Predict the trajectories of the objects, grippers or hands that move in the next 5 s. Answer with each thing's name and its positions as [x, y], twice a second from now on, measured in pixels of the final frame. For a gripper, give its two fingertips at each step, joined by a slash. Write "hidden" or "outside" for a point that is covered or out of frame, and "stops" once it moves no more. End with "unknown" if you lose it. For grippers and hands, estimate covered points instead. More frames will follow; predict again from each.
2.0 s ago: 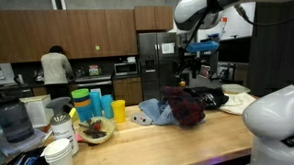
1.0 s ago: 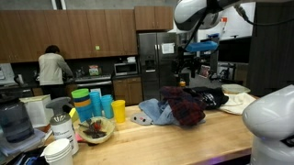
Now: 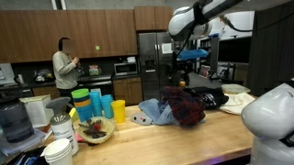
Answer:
gripper: [185, 80]/[172, 83] [182, 85]/[169, 87] [181, 87]/[167, 89] [185, 86]/[171, 87] [186, 89]/[172, 90] [184, 91]/[173, 92] [179, 92]/[177, 93] [173, 84]/[171, 84] [172, 68]/[170, 68] [177, 74]/[167, 74] [183, 84]/[169, 84]

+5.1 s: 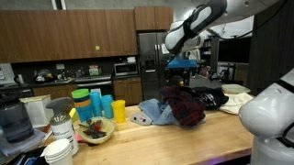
red plaid shirt: [183, 104] [183, 104] [183, 104] [182, 100] [181, 96] [176, 91] [170, 85] [164, 78] [157, 73] [141, 65] [131, 58]
gripper: [183, 85]/[170, 86] [183, 89]/[171, 89] [179, 90]/[174, 90] [174, 86]/[172, 86] [170, 73]/[169, 73] [163, 62]/[162, 62] [158, 55]/[157, 55] [155, 48]/[154, 48] [147, 42]/[145, 42] [133, 31]/[131, 32] [126, 19]/[124, 19]

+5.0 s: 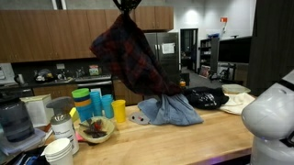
red plaid shirt: [131, 58] [133, 53] [131, 46] [129, 44] [128, 48] [128, 61] [128, 76] [135, 95] [138, 105] [137, 112] [137, 119]
gray plush with a face: [140, 118] [139, 119] [139, 120] [139, 123] [138, 125] hidden hidden hidden hidden hidden hidden
gripper: [126, 19]/[124, 19] [130, 14]/[128, 14] outside outside outside outside outside [142, 24]/[140, 24] [150, 33]/[148, 33] [150, 54]/[149, 54] [159, 71]/[158, 71]

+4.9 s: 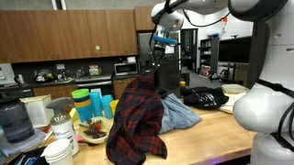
red plaid shirt: [137, 119] [139, 117] [146, 112] [156, 105] [163, 100] [164, 100] [164, 105] stops
light blue denim garment: [170, 114] [170, 114] [174, 114] [180, 114] [183, 114] stops
gripper: [156, 70]/[154, 70] [171, 70]/[170, 70] [186, 69]/[184, 68] [204, 65]/[203, 64] [214, 62]/[213, 61] [216, 59]/[215, 59] [219, 57]/[217, 55] [217, 60]/[209, 55] [208, 64]/[193, 59] [197, 67]/[182, 66] [187, 78]/[174, 82]

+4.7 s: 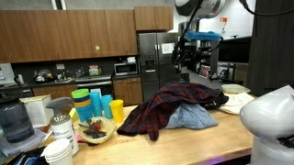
red plaid shirt: [164, 107] [164, 107] [164, 107] [164, 108] [164, 108] [164, 108] [164, 108] [163, 107] [160, 104] [154, 99] [148, 95]
light blue denim garment: [183, 116] [183, 116] [183, 116] [183, 116] [183, 116] [183, 116] [183, 116] [183, 116] [181, 116] [178, 116] [175, 116]
gripper: [193, 72]/[178, 74] [182, 82]/[170, 87] [179, 90]/[169, 97] [176, 95]/[167, 102] [173, 92]/[164, 100] [175, 97]/[166, 105] [170, 100]/[161, 109] [164, 98]/[154, 105] [161, 99]/[157, 102] [157, 93]/[156, 94] [146, 72]/[145, 73]

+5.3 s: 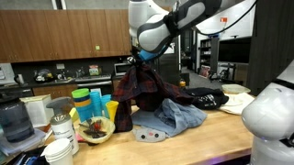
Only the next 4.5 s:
red plaid shirt: [144, 93] [138, 92] [134, 91] [135, 86] [136, 79] [147, 77] [158, 74] [175, 73] [187, 77] [180, 90]
gripper: [140, 67]/[138, 68] [134, 62]/[133, 63] [133, 59]/[131, 60] [135, 52]/[134, 52] [141, 42]/[139, 42] [154, 40]/[152, 40] [171, 35]/[170, 36] [187, 32]/[186, 33] [190, 42]/[188, 43] [168, 69]/[167, 70]

